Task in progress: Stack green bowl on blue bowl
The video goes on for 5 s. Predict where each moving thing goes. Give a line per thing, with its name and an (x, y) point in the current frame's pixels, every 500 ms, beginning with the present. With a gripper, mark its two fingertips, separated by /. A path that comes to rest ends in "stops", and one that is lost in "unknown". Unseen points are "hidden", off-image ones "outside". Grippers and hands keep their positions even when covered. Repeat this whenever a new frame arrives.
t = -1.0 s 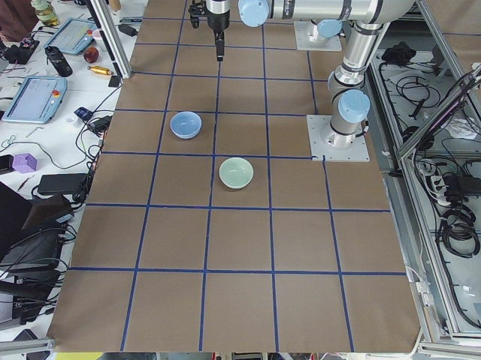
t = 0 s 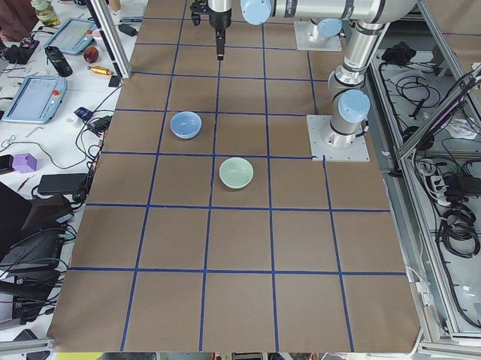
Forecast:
green bowl: (236, 173) (236, 173) (236, 173) (236, 173) (236, 173) (236, 173) (235, 172) (231, 168) (221, 156) (198, 127) (189, 119)
black robot gripper: (220, 60)/(221, 53) (220, 78)/(221, 70) (220, 95)/(221, 87) (220, 113)/(221, 103) (225, 143)/(226, 132) (229, 173)/(230, 161) (232, 195)/(233, 183) (228, 190)/(228, 183) (218, 177)/(218, 173) (196, 144)/(196, 141) (187, 135)/(187, 131)

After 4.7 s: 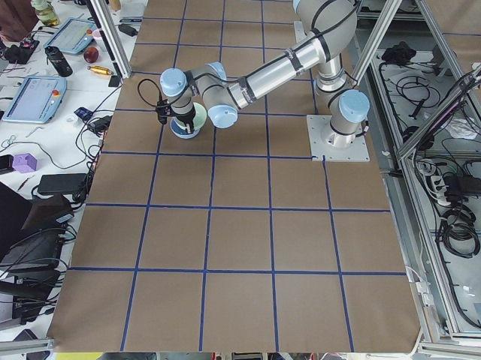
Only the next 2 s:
black robot gripper: (189, 133)/(189, 130) (186, 135)/(186, 132) (185, 134)/(185, 130) (199, 101)/(199, 96) (213, 68)/(213, 61)

